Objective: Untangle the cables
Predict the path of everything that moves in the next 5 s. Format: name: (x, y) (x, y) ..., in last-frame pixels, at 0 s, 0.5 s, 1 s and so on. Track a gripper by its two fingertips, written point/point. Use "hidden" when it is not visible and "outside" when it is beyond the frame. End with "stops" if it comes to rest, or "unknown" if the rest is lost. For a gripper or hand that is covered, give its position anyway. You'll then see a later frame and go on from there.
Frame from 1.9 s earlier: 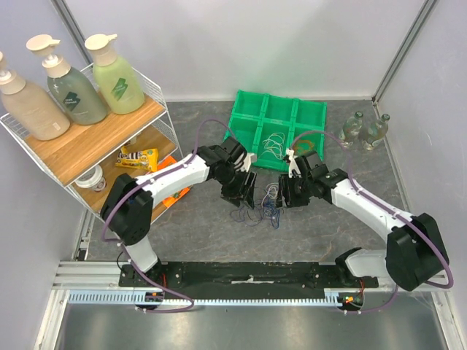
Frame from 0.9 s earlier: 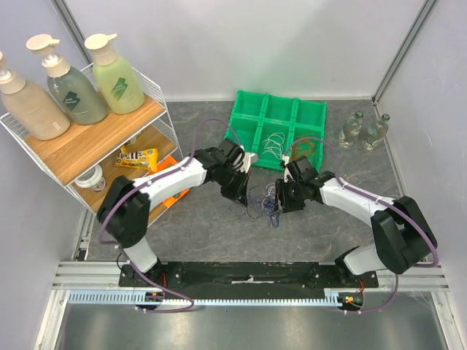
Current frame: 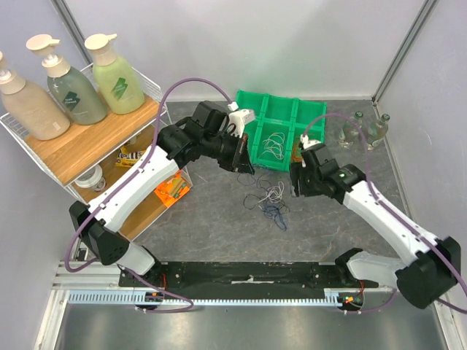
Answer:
thin purple cable: (263, 188) (278, 165) (271, 141) (269, 124) (268, 131) (264, 157) (264, 158) (266, 161) (267, 164) (269, 163) (286, 165)
thin black cable: (262, 202) (260, 196) (255, 207) (249, 223) (244, 236) stops
white cable: (274, 194) (269, 201) (253, 217) (242, 226) (236, 228) stops
blue cable: (274, 214) (261, 211) (238, 212) (227, 213) stops
robot's left gripper: (254, 172)/(254, 172) (260, 156)/(260, 156) (252, 119)/(252, 119) (251, 109)/(251, 109) (257, 121)/(257, 121) (258, 145)/(258, 145) (258, 150)/(258, 150) (259, 150)/(259, 150) (260, 148)/(260, 148) (260, 148)/(260, 148) (253, 153)/(263, 152)
robot's right gripper: (293, 192)/(310, 190) (267, 188)/(281, 189) (284, 202)/(299, 204) (275, 189)/(289, 188) (282, 174)/(297, 173) (296, 161)/(310, 163) (284, 159)/(295, 157) (272, 173)/(282, 170) (271, 170)/(280, 169) (270, 169)/(270, 169) (300, 148)/(300, 148)

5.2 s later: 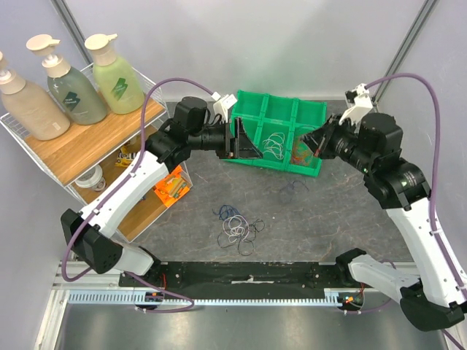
thin purple cable: (298, 168) (293, 135) (294, 104) (297, 101) (295, 112) (301, 79) (305, 64) (313, 68) (314, 79) (311, 92) (310, 96)
robot's left gripper: (252, 156)/(262, 156) (254, 162)/(263, 163) (252, 163)/(261, 165) (271, 158)/(281, 171) (284, 142)/(294, 153) (249, 159)/(262, 172) (235, 168)/(246, 180) (229, 173)/(242, 185) stops
robot's right gripper: (302, 136)/(302, 136) (310, 86)/(310, 86) (311, 47)/(311, 47) (310, 42)/(310, 42) (309, 49)/(309, 49) (325, 9)/(325, 9) outside outside (323, 50)/(323, 50) (328, 75)/(328, 75) (330, 75)/(330, 75)

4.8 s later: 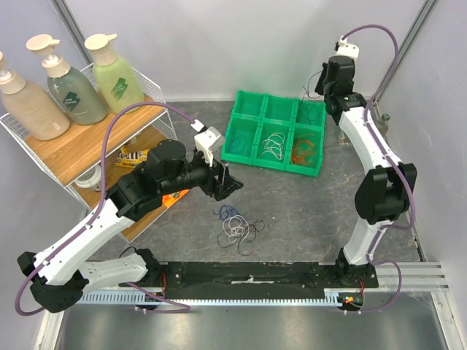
thin purple cable: (309, 97) (311, 96) (309, 103) (308, 109) (306, 115) stops
thin black cable: (244, 236) (244, 236) (244, 236) (244, 236) (244, 236) (244, 236) (244, 236) (244, 234) (245, 233) (276, 175) (323, 112)
white cable: (236, 228) (236, 228) (236, 228) (236, 228) (236, 228) (236, 228) (236, 228) (236, 229) (236, 230) (242, 224) (257, 216)
robot's left gripper: (229, 170)/(242, 183) (228, 172)/(241, 185) (227, 172)/(240, 185) (223, 173)/(236, 187) (224, 174)/(238, 187) (229, 177)/(242, 189) (231, 188)/(245, 197) (226, 210)/(238, 215) (237, 221)/(246, 224) (239, 227)/(241, 228) (236, 228)/(238, 228)
robot's right gripper: (326, 81)/(326, 81) (331, 76)/(331, 76) (331, 80)/(331, 80) (324, 99)/(324, 99) (314, 114)/(317, 114) (310, 113)/(325, 113) (267, 185)/(288, 178) (258, 222)/(266, 217) (263, 217)/(263, 217) (284, 154)/(284, 154) (341, 83)/(341, 83)

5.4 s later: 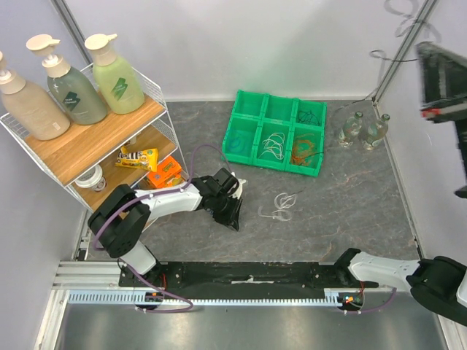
thin black cable: (374, 77) (334, 95) (294, 112) (280, 139) (274, 151) (268, 161) (264, 138) (260, 110) (266, 121) (275, 114) (277, 115)
white cable: (279, 207) (280, 206) (281, 205) (275, 205) (273, 205) (270, 205) (255, 201) (237, 196) (246, 202) (253, 196) (285, 201)
robot's left gripper: (235, 228)/(237, 229) (243, 209)/(253, 214) (264, 156)/(277, 169) (286, 148)/(286, 148) (274, 143)/(274, 143) (273, 138)/(273, 138) (272, 116)/(272, 116) (266, 91)/(266, 91) (270, 87)/(270, 87) (266, 83)/(266, 83) (254, 75)/(254, 75)
robot's right gripper: (421, 39)/(421, 39) (312, 84)/(312, 84) (302, 97)/(302, 97) (296, 104)/(301, 105) (288, 173)/(314, 171) (283, 200)/(305, 200) (273, 197)/(291, 199) (279, 194)/(296, 197) (251, 200)/(260, 195) (251, 191)/(251, 191) (298, 188)/(298, 188)

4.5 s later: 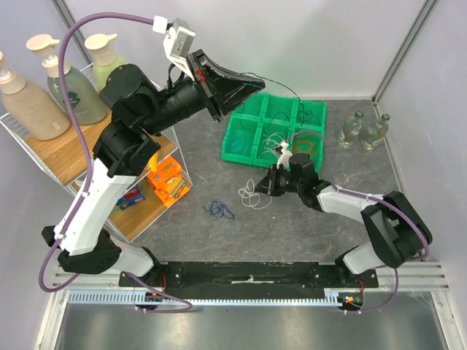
thin black cable: (276, 113) (277, 116) (267, 140) (264, 170) (271, 180) (272, 180) (272, 178) (272, 177) (272, 177) (265, 166) (259, 147)
white cable: (253, 195) (288, 201) (305, 203) stops
robot's left gripper: (264, 81)/(264, 81) (257, 76)/(257, 76) (263, 113)/(263, 113) (264, 145)/(264, 145) (266, 152)/(266, 152) (269, 154)/(269, 154) (267, 150)/(273, 150) (258, 149)/(264, 149) (258, 145)/(258, 145) (258, 130)/(258, 130) (253, 101)/(253, 101)
robot's right gripper: (254, 190)/(254, 190) (301, 190)/(301, 190) (301, 158)/(326, 157) (275, 137)/(294, 129) (267, 159)/(279, 150) (271, 158)/(283, 148) (278, 156)/(278, 156) (279, 156)/(279, 156) (280, 158)/(280, 158) (259, 168)/(259, 168) (261, 152)/(279, 138)

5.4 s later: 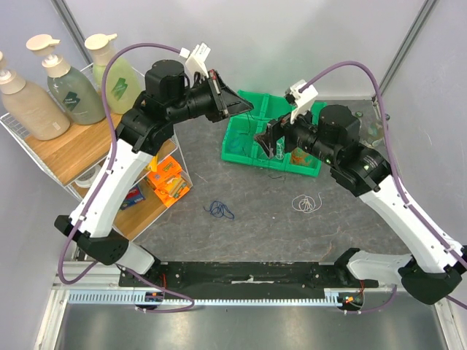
thin black cable: (257, 144) (253, 135) (256, 143) (265, 156) (268, 153) (274, 150) (279, 147) (289, 120) (280, 96) (273, 93) (278, 98)
robot's left gripper: (252, 106)/(252, 106) (252, 105)/(252, 105) (245, 103)/(245, 103) (257, 116)/(257, 116) (257, 115)/(257, 115) (255, 114)/(255, 114) (245, 117)/(259, 111) (232, 130)/(244, 132) (231, 136)/(242, 141) (228, 137)/(240, 143) (233, 134)/(245, 139)
robot's right gripper: (256, 135)/(277, 119) (268, 145)/(291, 131) (270, 144)/(293, 128) (239, 136)/(256, 119) (246, 131)/(257, 122) (249, 127)/(249, 127) (265, 126)/(265, 126) (290, 90)/(290, 90) (278, 61)/(278, 61) (267, 76)/(267, 76) (278, 85)/(278, 85)

